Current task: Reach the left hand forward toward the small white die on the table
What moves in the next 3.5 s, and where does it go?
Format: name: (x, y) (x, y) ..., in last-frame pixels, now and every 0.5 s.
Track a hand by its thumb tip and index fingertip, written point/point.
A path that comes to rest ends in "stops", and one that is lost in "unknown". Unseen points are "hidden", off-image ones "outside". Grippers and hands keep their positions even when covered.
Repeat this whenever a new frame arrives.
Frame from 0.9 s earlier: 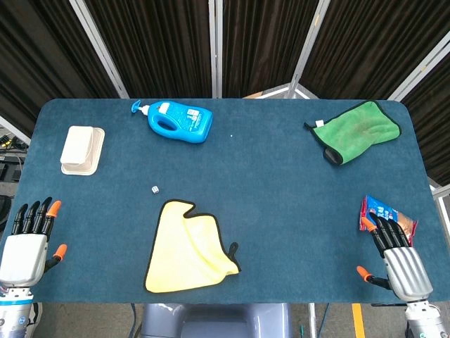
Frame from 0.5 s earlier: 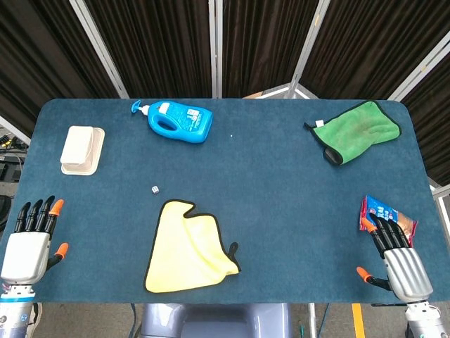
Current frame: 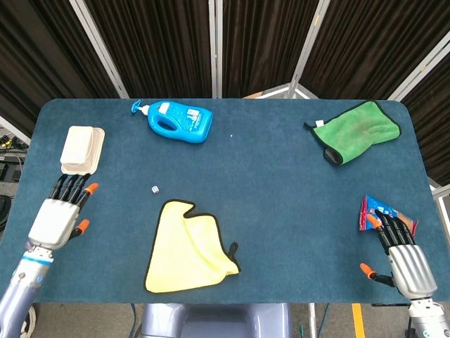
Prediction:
small white die: (155, 189) (155, 189) (155, 189) (155, 189) (155, 192) (164, 186) (177, 180) (190, 161)
left robot hand: (87, 220)/(96, 184) (111, 208)/(129, 182) (140, 192)/(155, 176) (154, 192)/(166, 180) (155, 193)/(162, 184) (164, 186)/(171, 176) (173, 180)/(186, 159) (159, 187)/(173, 154)
right robot hand: (361, 265)/(368, 215) (365, 261)/(371, 211) (370, 257)/(379, 208) (369, 256)/(378, 207) (368, 256)/(377, 207) (365, 258)/(373, 209) stops

